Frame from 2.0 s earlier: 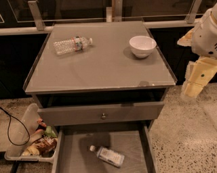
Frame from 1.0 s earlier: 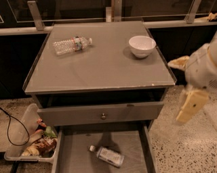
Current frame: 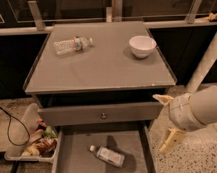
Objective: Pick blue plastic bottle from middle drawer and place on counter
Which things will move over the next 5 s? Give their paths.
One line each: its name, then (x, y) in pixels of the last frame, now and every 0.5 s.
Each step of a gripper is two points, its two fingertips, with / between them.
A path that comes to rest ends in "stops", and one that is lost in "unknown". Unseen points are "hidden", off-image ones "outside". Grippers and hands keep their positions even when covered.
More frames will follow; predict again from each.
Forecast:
robot gripper with yellow fingers: (153, 96)/(161, 152) (144, 108)/(147, 162) (133, 121)/(134, 172) (128, 127)/(127, 172) (126, 129)/(124, 172) (126, 130)/(122, 172) (126, 133)/(120, 172) (126, 137)/(118, 172) (122, 142)/(115, 172) (117, 147)/(112, 172) (115, 150)/(110, 171)

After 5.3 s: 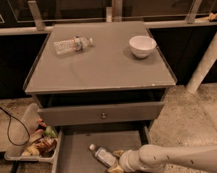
blue plastic bottle: (105, 157) (104, 157) (105, 155) (109, 150) (114, 143) (118, 138) (119, 132) (118, 122) (117, 113) (118, 103) (116, 92)
robot gripper with yellow fingers: (113, 153)/(108, 170) (113, 153)/(109, 168) (114, 151)/(110, 167) (117, 145)/(114, 161) (123, 138)/(120, 155) (126, 131)/(126, 150) (127, 123)/(129, 143) (126, 113)/(129, 134) (126, 103)/(128, 125) (128, 93)/(129, 115) (126, 81)/(127, 104)

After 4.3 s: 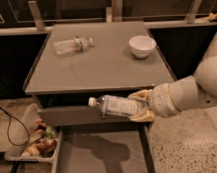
blue plastic bottle: (119, 106) (116, 95) (113, 83) (110, 71) (107, 58) (107, 57) (105, 57) (103, 57) (102, 59) (101, 61) (102, 62)
robot gripper with yellow fingers: (128, 97)/(130, 119) (126, 85)/(128, 108) (124, 74)/(123, 96) (120, 64)/(118, 83) (117, 54)/(113, 70) (116, 54)/(111, 67) (114, 53)/(109, 66) (112, 53)/(107, 67) (111, 54)/(107, 68) (112, 53)/(106, 71) (115, 50)/(105, 78)

